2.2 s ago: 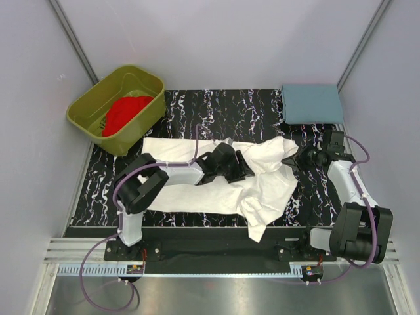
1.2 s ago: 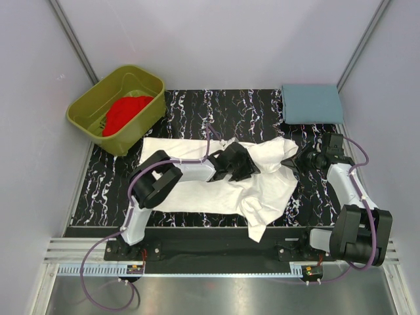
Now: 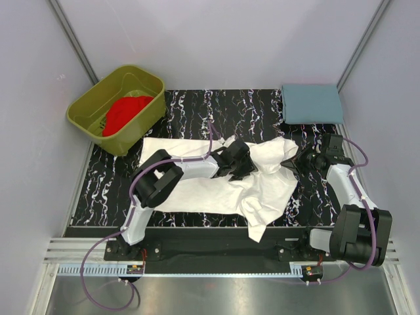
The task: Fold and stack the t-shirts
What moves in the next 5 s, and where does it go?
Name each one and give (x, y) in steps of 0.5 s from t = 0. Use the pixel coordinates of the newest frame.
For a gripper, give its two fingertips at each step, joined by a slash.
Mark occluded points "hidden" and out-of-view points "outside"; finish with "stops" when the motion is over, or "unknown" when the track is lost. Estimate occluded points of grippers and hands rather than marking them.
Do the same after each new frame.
robot's left gripper: (249, 174)/(257, 170) (251, 172)/(256, 170) (251, 172)/(257, 169) (253, 172)/(255, 170) (253, 171)/(253, 171) (243, 162)/(243, 162) (234, 170)/(234, 170) (232, 178)/(232, 178) (233, 179)/(233, 179) stops
robot's right gripper: (282, 163)/(282, 163) (282, 164)/(282, 164) (281, 164)/(281, 164) (281, 165)/(281, 165) (282, 165)/(282, 165) (287, 165)/(287, 165) (283, 175)/(283, 175) (274, 180)/(278, 184) (269, 181)/(273, 186) (270, 180)/(271, 181) (271, 178)/(274, 181)

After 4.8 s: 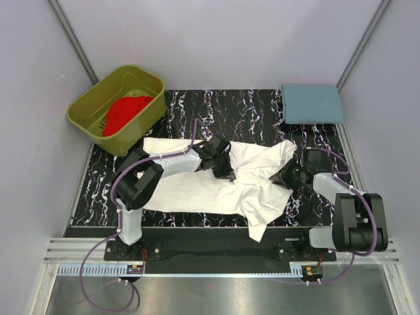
robot's left gripper: (235, 178)/(235, 178) (236, 177)/(236, 177) (237, 178)/(237, 178) (235, 175)/(235, 175) (233, 177)/(233, 177) (231, 177)/(231, 177) (227, 178)/(230, 178) (210, 157)/(218, 154) (197, 157)/(205, 154) (198, 155)/(206, 152) (198, 154)/(207, 150)
robot's right gripper: (270, 178)/(273, 181) (269, 178)/(272, 181) (269, 179)/(269, 179) (276, 176)/(276, 176) (279, 183)/(279, 183) (286, 184)/(286, 184) (282, 180)/(286, 183) (292, 146)/(299, 154) (295, 154)/(295, 154) (305, 148)/(305, 148) (296, 136)/(296, 136)

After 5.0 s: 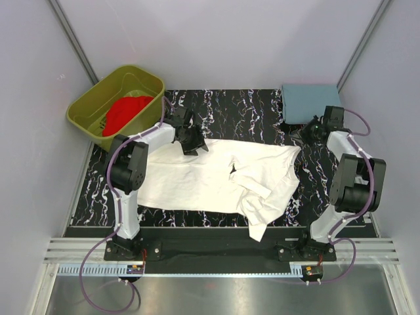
white t-shirt: (221, 179) (221, 179) (236, 173) (241, 171) stops
robot's left gripper: (198, 154)/(207, 150) (198, 151)/(208, 147) (192, 147)/(204, 143) (169, 162)/(182, 154) (158, 185)/(170, 174) (162, 194)/(172, 181) (163, 196)/(174, 184) (161, 197)/(171, 184) (158, 199)/(167, 188) (164, 193)/(167, 189) (163, 185)/(163, 185)
robot's right gripper: (292, 136)/(292, 136) (293, 152)/(293, 152) (305, 143)/(305, 143) (310, 143)/(312, 146) (285, 192)/(289, 197) (282, 207)/(286, 214) (282, 208)/(285, 217) (286, 206)/(288, 216) (286, 211)/(287, 221) (287, 206)/(287, 210) (294, 190)/(294, 190)

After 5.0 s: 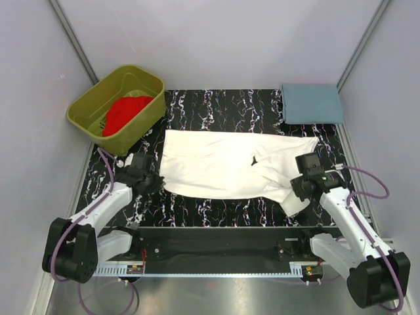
white t-shirt: (241, 167) (243, 160) (243, 159) stops
robot's left gripper: (163, 183)/(163, 183) (163, 168)/(163, 168) (164, 168)/(164, 168) (164, 156)/(165, 156) (158, 161)/(163, 157) (156, 156)/(163, 149) (158, 168)/(170, 160) (166, 163)/(171, 158) (167, 163)/(167, 163) (166, 152)/(166, 152) (163, 155)/(164, 154)
robot's right gripper: (295, 189)/(295, 189) (298, 169)/(298, 169) (290, 162)/(290, 162) (289, 157)/(289, 157) (291, 155)/(291, 155) (286, 155)/(286, 155) (284, 155)/(284, 155) (283, 155)/(283, 155) (283, 155)/(283, 155) (285, 148)/(285, 148) (286, 147)/(286, 147)

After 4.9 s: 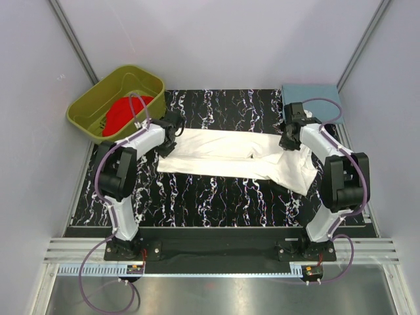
robot's left gripper: (164, 155)/(164, 155) (161, 149)/(170, 142) (164, 171)/(176, 165) (216, 141)/(228, 141) (238, 155)/(250, 159) (254, 154)/(266, 160) (264, 147)/(276, 153) (265, 150)/(276, 156) (266, 151)/(268, 152) (263, 143)/(263, 143) (260, 140)/(260, 140)
robot's right gripper: (286, 149)/(286, 149) (283, 146)/(287, 148) (301, 160)/(306, 164) (297, 147)/(304, 152) (294, 146)/(301, 149) (294, 149)/(299, 151) (296, 144)/(296, 144) (297, 140)/(297, 140) (296, 139)/(296, 139) (293, 132)/(293, 132) (293, 122)/(293, 122)

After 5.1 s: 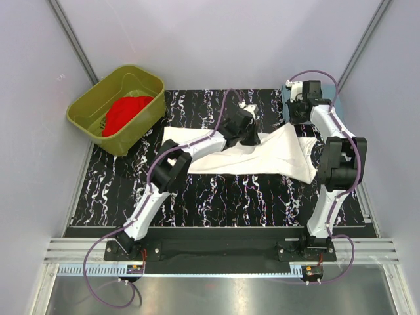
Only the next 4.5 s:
robot's left gripper: (259, 142)/(259, 142) (248, 149)/(258, 149) (220, 155)/(233, 154) (211, 164)/(224, 162) (209, 163)/(222, 161) (207, 164)/(220, 162) (227, 157)/(241, 157) (249, 153)/(262, 152) (257, 150)/(264, 150) (261, 150)/(261, 150)
robot's right gripper: (291, 122)/(291, 122) (309, 125)/(316, 130) (314, 169)/(318, 175) (315, 173)/(318, 177) (324, 174)/(324, 174) (326, 174)/(326, 174) (318, 150)/(324, 155) (292, 138)/(298, 142) (290, 141)/(296, 144) (289, 141)/(292, 143)

